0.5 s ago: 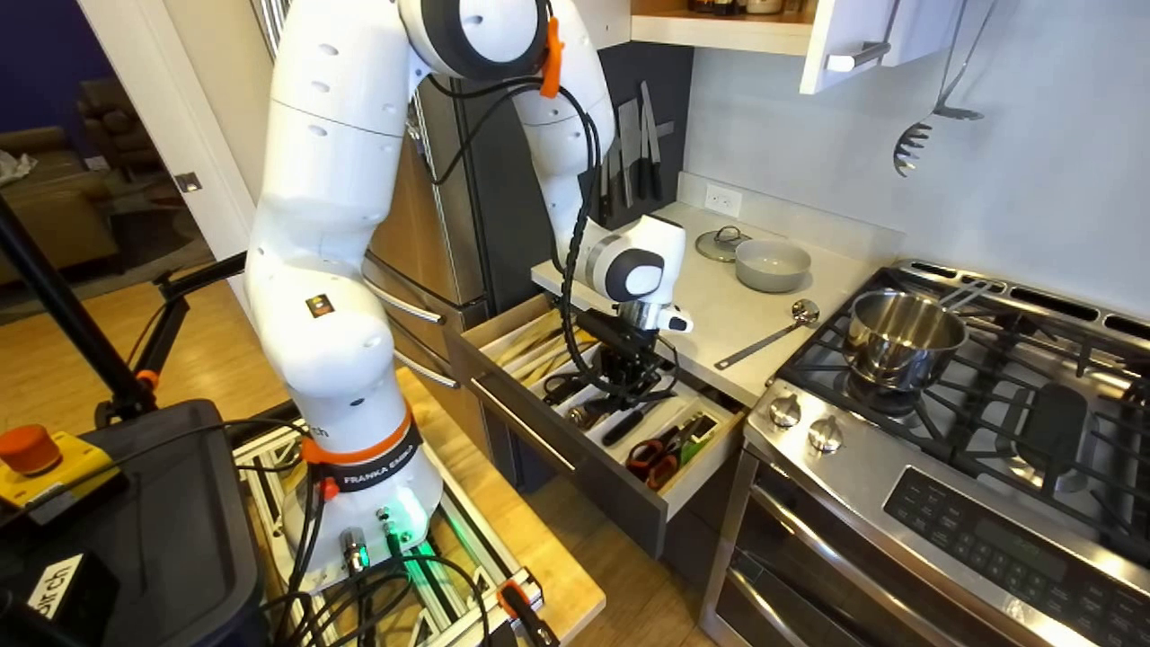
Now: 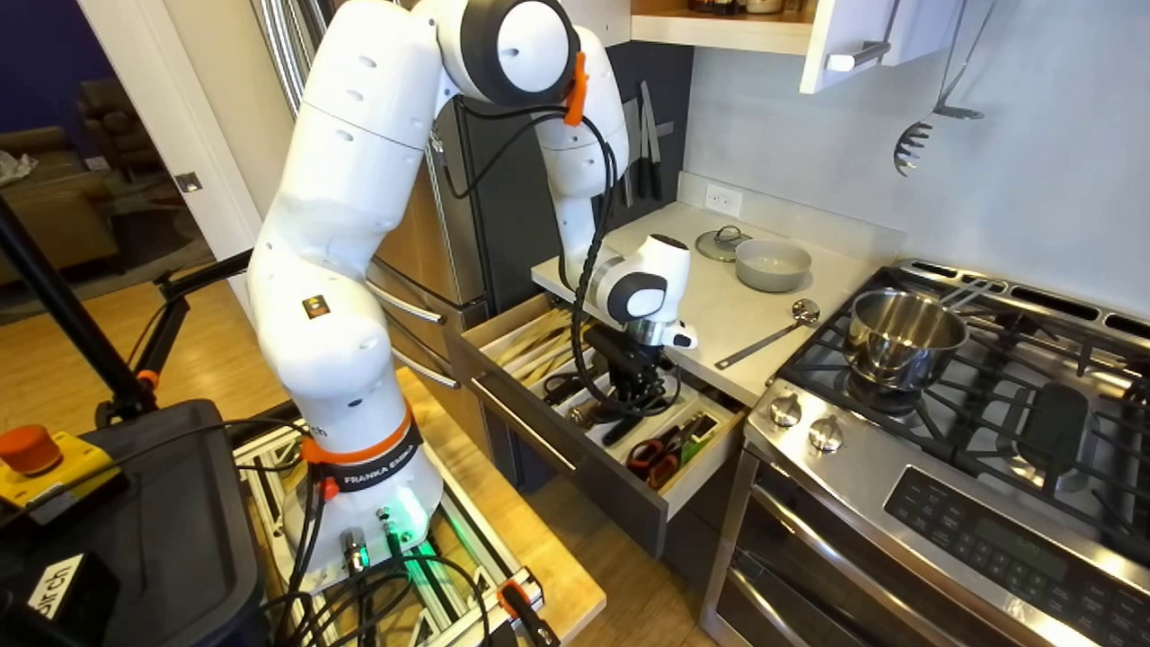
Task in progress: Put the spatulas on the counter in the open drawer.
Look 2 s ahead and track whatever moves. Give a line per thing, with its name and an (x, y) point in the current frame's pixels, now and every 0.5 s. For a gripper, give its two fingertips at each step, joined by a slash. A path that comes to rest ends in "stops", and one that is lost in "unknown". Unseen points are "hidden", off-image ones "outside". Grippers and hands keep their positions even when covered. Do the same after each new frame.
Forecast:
gripper: (631, 418)/(621, 410) (642, 418)/(622, 403) (666, 380)/(633, 358) (670, 334)/(635, 314) (652, 300)/(615, 281)

